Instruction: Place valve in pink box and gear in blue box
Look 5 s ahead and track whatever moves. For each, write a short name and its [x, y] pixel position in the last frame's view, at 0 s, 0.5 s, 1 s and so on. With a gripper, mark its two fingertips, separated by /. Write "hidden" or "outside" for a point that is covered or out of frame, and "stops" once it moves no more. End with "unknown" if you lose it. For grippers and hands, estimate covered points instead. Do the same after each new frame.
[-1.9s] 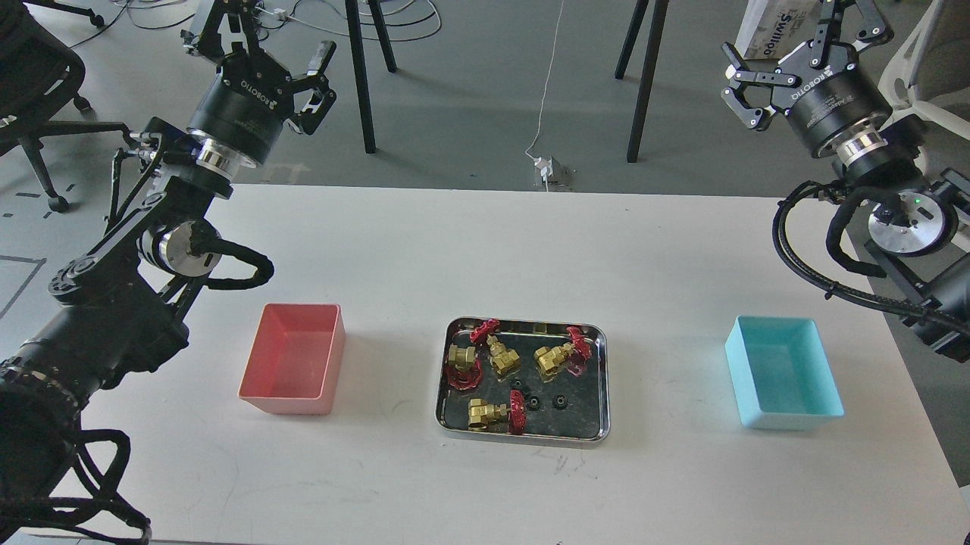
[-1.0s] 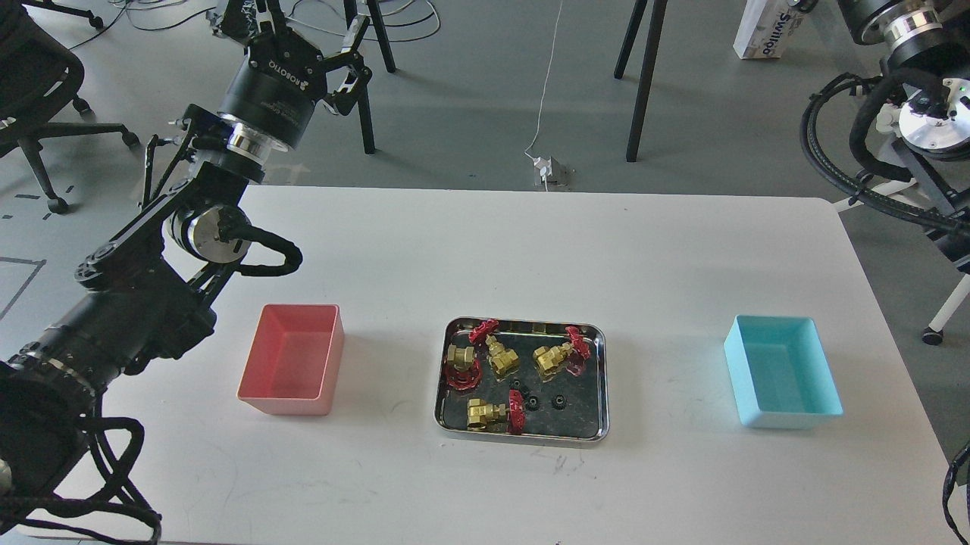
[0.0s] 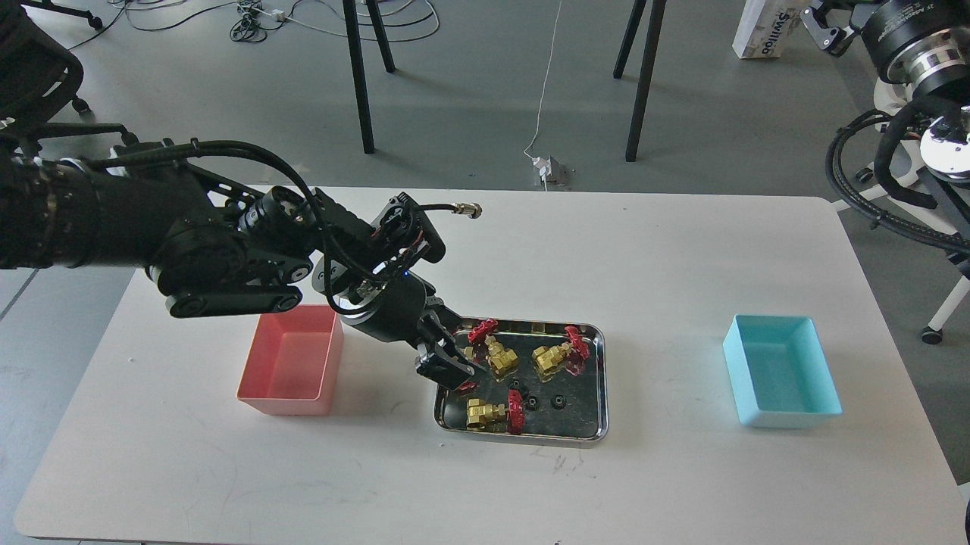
brass valve with red handwheel: [462, 366] [462, 366] [462, 366] [462, 366] [466, 370] [472, 365] [459, 329] [372, 282] [300, 327] [290, 338] [297, 348]
robot's left gripper: [474, 373]/[449, 326] [462, 367]/[438, 323] [460, 372]/[438, 334] [469, 374]/[452, 344] [468, 365]/[461, 352] [475, 353]/[472, 347] [463, 326]/[460, 321] [358, 253]/[354, 248] [275, 314]/[271, 310] [286, 321]/[281, 316] [295, 338]/[286, 330]
robot's right gripper: outside outside outside/[762, 4] outside/[760, 15] outside/[760, 22] outside/[760, 28] outside/[761, 23] outside outside outside/[722, 6] outside/[722, 11]

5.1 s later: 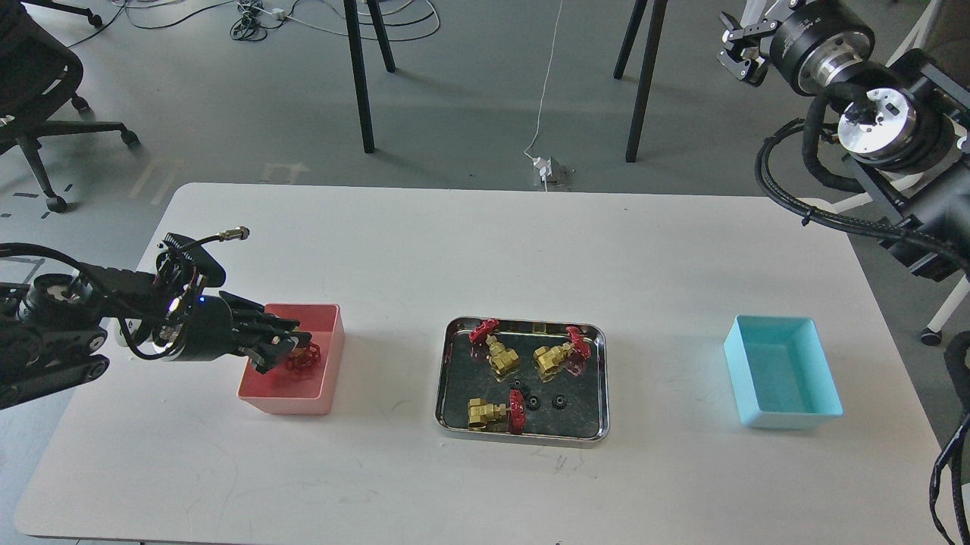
robot's left gripper: [298, 342]/[286, 330] [310, 324]/[287, 303] [371, 12]/[367, 52] outside/[381, 30] [377, 25]/[412, 78] [376, 35]/[411, 88] [376, 41]/[411, 93] [371, 49]/[405, 101] [373, 53]/[407, 106] [377, 63]/[411, 114] [378, 65]/[411, 116]
robot's right gripper: outside/[722, 11] outside/[720, 18] [591, 53]/[621, 102] [543, 347]/[577, 303] [567, 401]/[580, 366] [567, 405]/[581, 373] [554, 407]/[569, 376] [557, 414]/[572, 385] [558, 411]/[572, 386] [556, 414]/[568, 395] [558, 409]/[565, 397]

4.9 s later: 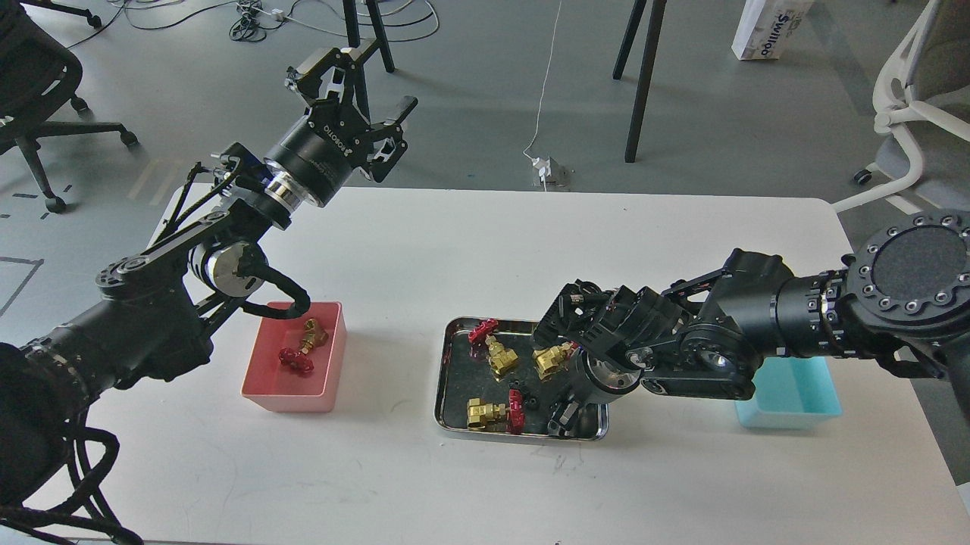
small black gear: [559, 403] hidden [529, 404] stops
brass valve with red handwheel: [497, 412] [493, 412] [476, 410] stops
robot's left gripper: [378, 64]/[411, 115] [377, 66]/[410, 117] [379, 67]/[412, 119] [406, 77]/[438, 127] [399, 81]/[432, 131] [394, 89]/[426, 139] [395, 89]/[427, 139] [393, 91]/[425, 141] [391, 92]/[423, 142] [386, 98]/[418, 148] [385, 98]/[418, 148]
robot's right gripper: [558, 410]/[566, 396] [542, 404]/[548, 396] [620, 297]/[629, 293] [737, 319]/[746, 318] [602, 347]/[613, 342] [548, 364]/[577, 350] [547, 370]/[576, 356] [554, 385]/[577, 370] [519, 402]/[540, 385] stops

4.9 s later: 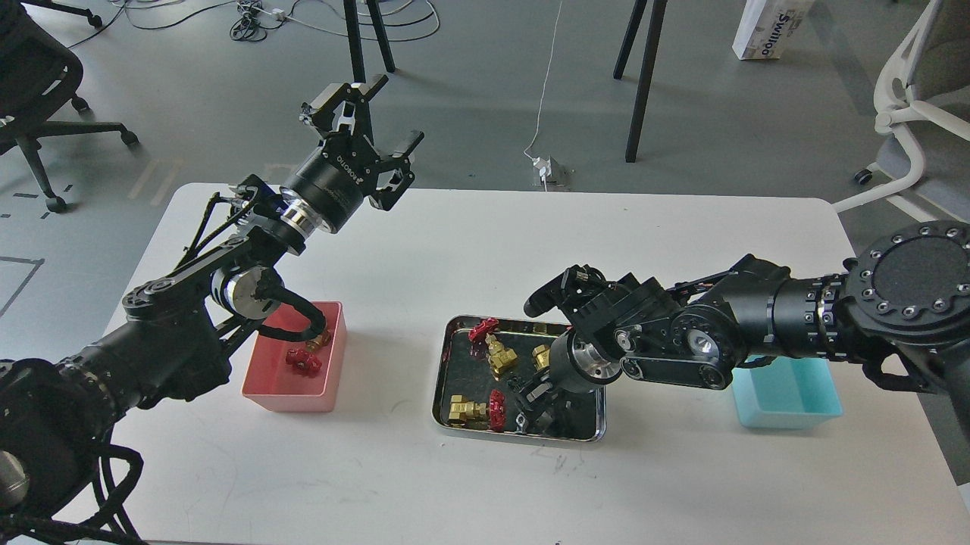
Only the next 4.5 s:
small black gear: [529, 404] [532, 406] [532, 406] [531, 406] [530, 409] [567, 373] [607, 339] [716, 341] [783, 357] [794, 407]
robot's left gripper: [385, 98]/[418, 148] [383, 101]/[416, 151] [386, 102]/[418, 152] [385, 104]/[418, 154] [383, 104]/[416, 154] [383, 104]/[416, 154] [386, 105]/[419, 155] [398, 106]/[430, 157] [401, 108]/[433, 158] [348, 52]/[383, 106]
robot's right gripper: [524, 399]/[541, 386] [526, 397]/[537, 389] [523, 400]/[540, 387] [520, 401]/[539, 386] [527, 405]/[538, 396] [524, 406]/[529, 402] [600, 341]/[606, 338] [744, 329]/[750, 328] [770, 352]/[802, 342] [709, 150]/[755, 176]

